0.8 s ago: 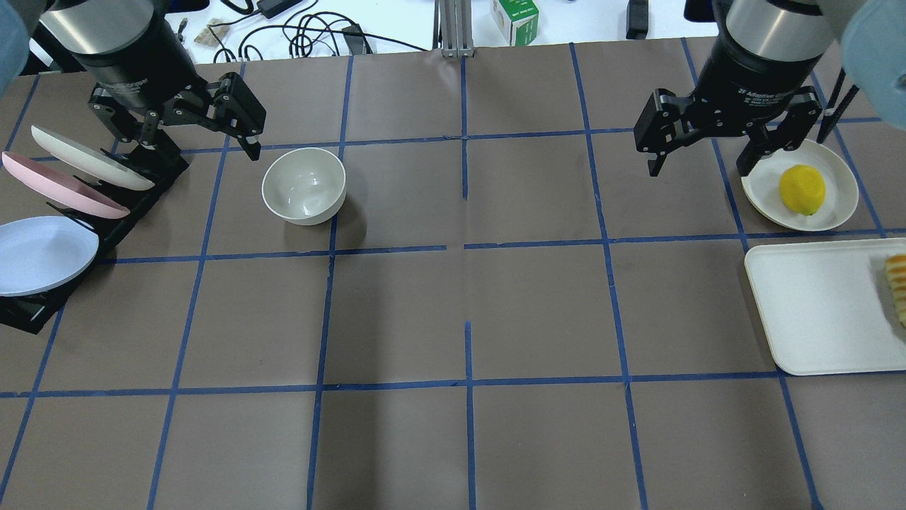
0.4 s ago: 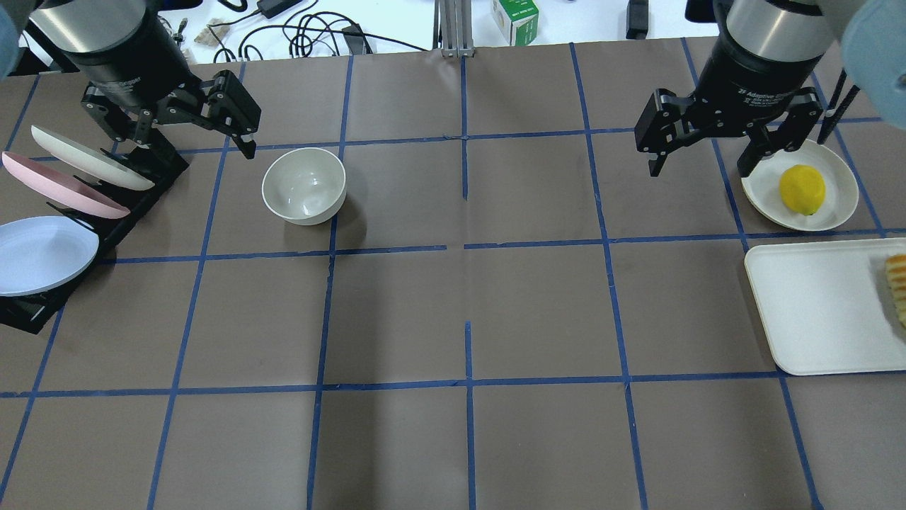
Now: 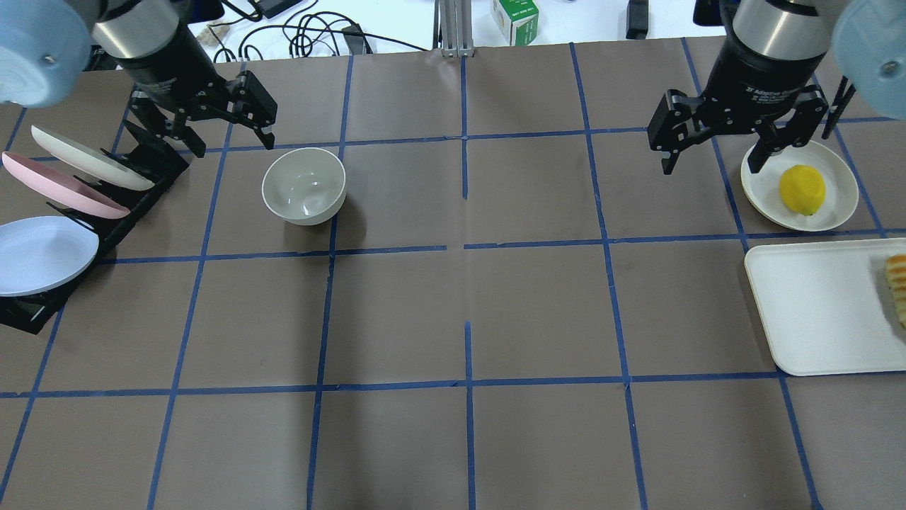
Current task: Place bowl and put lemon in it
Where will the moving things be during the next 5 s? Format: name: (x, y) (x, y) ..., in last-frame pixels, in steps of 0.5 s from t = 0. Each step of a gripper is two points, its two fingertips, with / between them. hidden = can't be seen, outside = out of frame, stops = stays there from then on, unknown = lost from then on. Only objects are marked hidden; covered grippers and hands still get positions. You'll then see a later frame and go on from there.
white bowl: (304, 186) (304, 186) (304, 186) (304, 186) (304, 184) (336, 184) (423, 200) (463, 214) stops
yellow lemon: (801, 188) (801, 188) (801, 188) (801, 188) (802, 189) (799, 186) (788, 171) (727, 160) (644, 163) (568, 176) (494, 192)
robot's left gripper: (206, 152)/(269, 145) (224, 158)/(272, 154) (243, 190)/(286, 187) (254, 198)/(288, 196) (277, 193)/(278, 193) (294, 183)/(294, 183) (392, 198)/(392, 198) (425, 225)/(425, 225) (403, 220)/(416, 218) (290, 173)/(347, 167) (205, 154)/(272, 150)
robot's right gripper: (671, 168)/(750, 167) (773, 145)/(844, 142) (793, 158)/(852, 149) (780, 177)/(832, 169) (771, 188)/(819, 181) (783, 188)/(817, 183) (776, 170)/(814, 168) (701, 158)/(742, 159) (617, 161)/(656, 164) (539, 158)/(577, 164) (458, 179)/(494, 184)

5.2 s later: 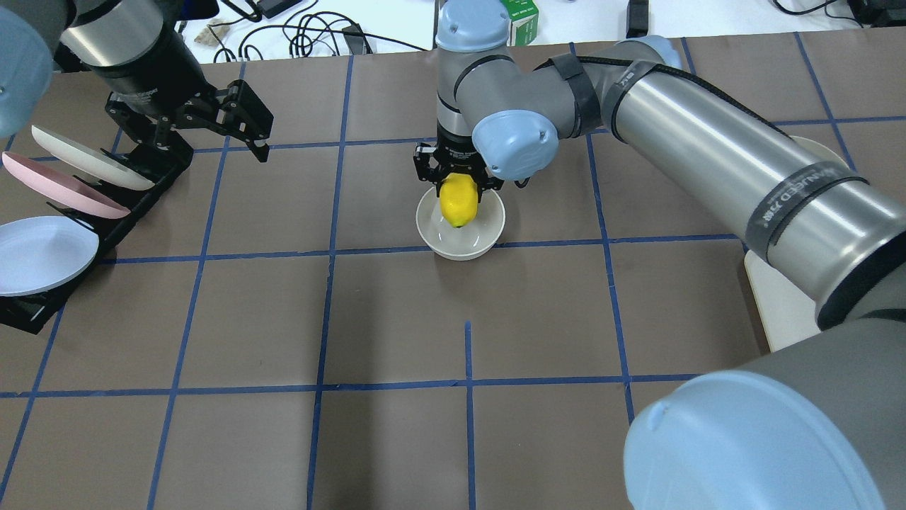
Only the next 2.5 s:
yellow lemon: (459, 200) (459, 215) (460, 221) stops
robot's right gripper: (443, 195)/(478, 200) (443, 211)/(477, 214) (445, 218)/(478, 221) (440, 207)/(489, 212) (498, 161)/(558, 170) (613, 142)/(685, 145)

